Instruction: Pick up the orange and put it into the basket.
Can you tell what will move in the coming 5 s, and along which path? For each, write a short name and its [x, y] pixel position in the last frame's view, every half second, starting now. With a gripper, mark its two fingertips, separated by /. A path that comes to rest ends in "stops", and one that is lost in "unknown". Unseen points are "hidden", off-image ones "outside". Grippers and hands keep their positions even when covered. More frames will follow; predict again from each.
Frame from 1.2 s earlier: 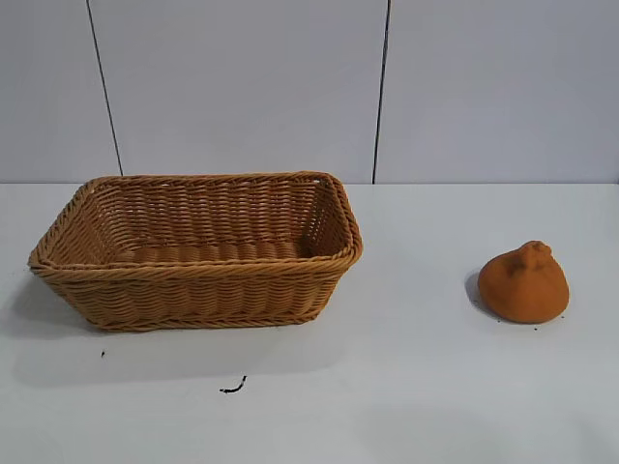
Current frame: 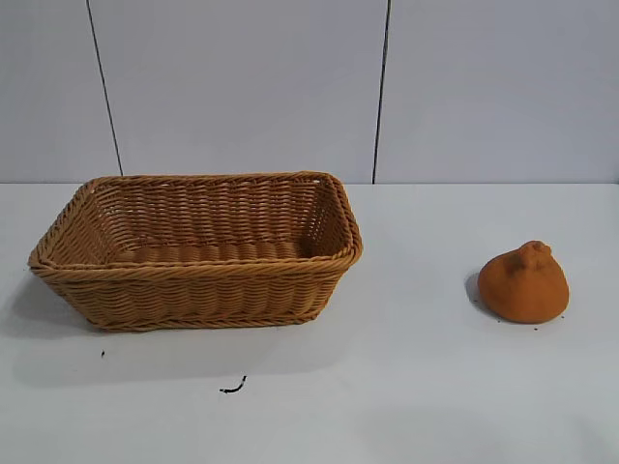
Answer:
orange with knobby top: [523, 284] [523, 284] [523, 284] [523, 284] [525, 282] [527, 232] [484, 129] [346, 116] [233, 186] [216, 241] [230, 259]
black robot gripper: outside outside outside [540, 184]/[613, 197] [512, 273]/[589, 275] [525, 240]/[561, 227] [479, 135]/[515, 119] [342, 125]/[375, 108] [230, 197]/[259, 182] [190, 226]/[244, 215] [174, 190]/[271, 188]

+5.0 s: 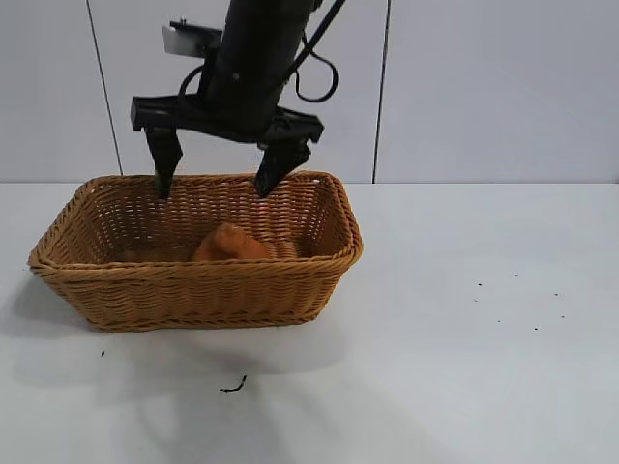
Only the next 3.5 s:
black robot gripper: [163, 198]/[261, 196] [318, 130]/[407, 130] [447, 121]/[535, 127] [491, 129]/[583, 137] outside outside outside outside

